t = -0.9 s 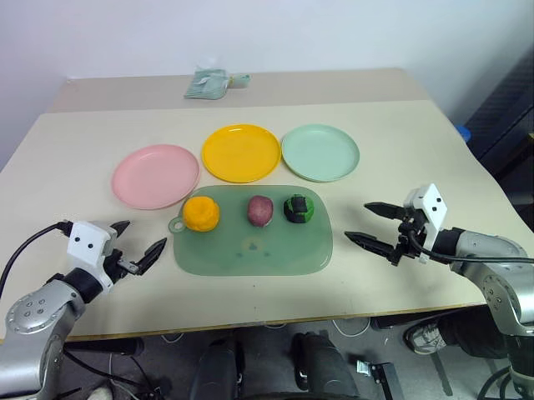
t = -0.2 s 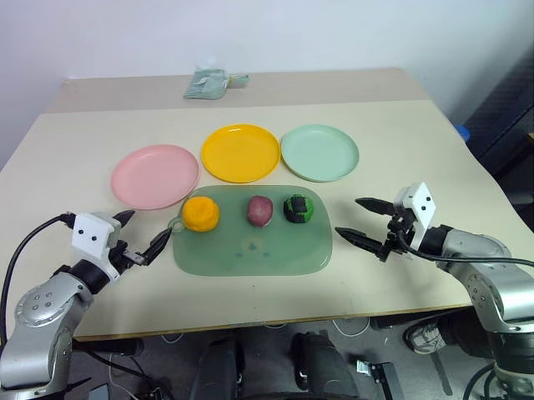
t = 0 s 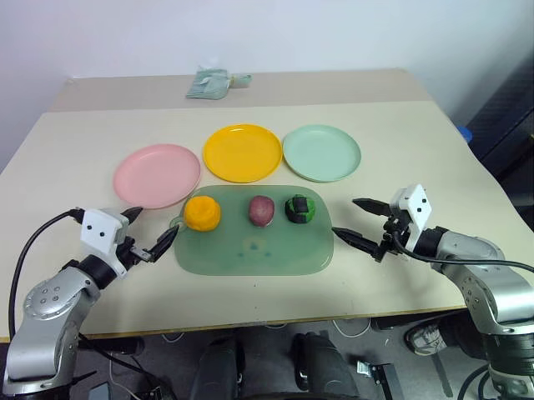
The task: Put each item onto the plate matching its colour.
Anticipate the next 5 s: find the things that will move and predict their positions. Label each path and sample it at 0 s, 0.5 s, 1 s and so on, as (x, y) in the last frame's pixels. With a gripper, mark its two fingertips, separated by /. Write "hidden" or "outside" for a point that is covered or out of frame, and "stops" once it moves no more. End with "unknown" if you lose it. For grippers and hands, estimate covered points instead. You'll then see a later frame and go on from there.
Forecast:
yellow-orange round lump: (201, 213) (201, 213) (198, 211) (206, 199) (218, 184) (231, 170) (241, 158) stops
purplish-pink oval lump: (260, 211) (260, 211) (260, 211) (260, 211) (260, 211) (260, 211) (260, 211) (262, 211) (263, 212) (244, 202) (202, 186)
left gripper: (143, 208)/(179, 225) (161, 198)/(195, 217) (181, 199)/(211, 220) (191, 191)/(222, 207) (200, 173)/(231, 184) (210, 154)/(240, 159) (200, 143)/(234, 145) (223, 168)/(250, 176) (245, 193)/(265, 208) (232, 197)/(253, 212) (185, 191)/(217, 200)
right gripper: (352, 201)/(331, 227) (340, 208)/(322, 238) (328, 215)/(310, 247) (324, 214)/(305, 247) (321, 205)/(299, 236) (318, 194)/(293, 224) (315, 187)/(289, 215) (314, 196)/(290, 227) (313, 205)/(291, 239) (313, 206)/(292, 241) (313, 201)/(292, 234)

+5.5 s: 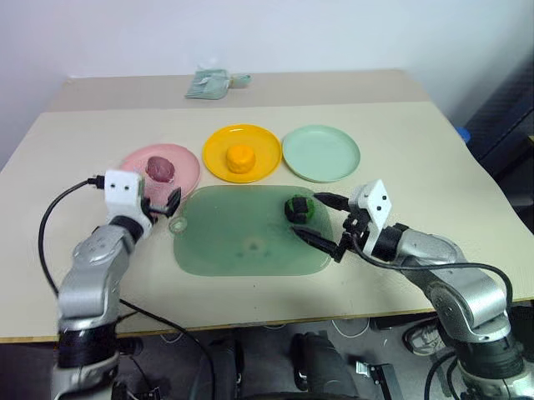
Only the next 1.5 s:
purplish-pink oval lump: (160, 169) (173, 159) (176, 155) (176, 155)
green and black ball: (300, 209) (301, 208) (305, 208) (318, 162)
left gripper: (139, 184)/(180, 188) (209, 221)/(235, 251) (224, 230)/(247, 263) (219, 221)/(244, 252)
right gripper: (313, 195)/(291, 227) (308, 191)/(284, 215) (309, 193)/(288, 209) (320, 148)/(301, 163)

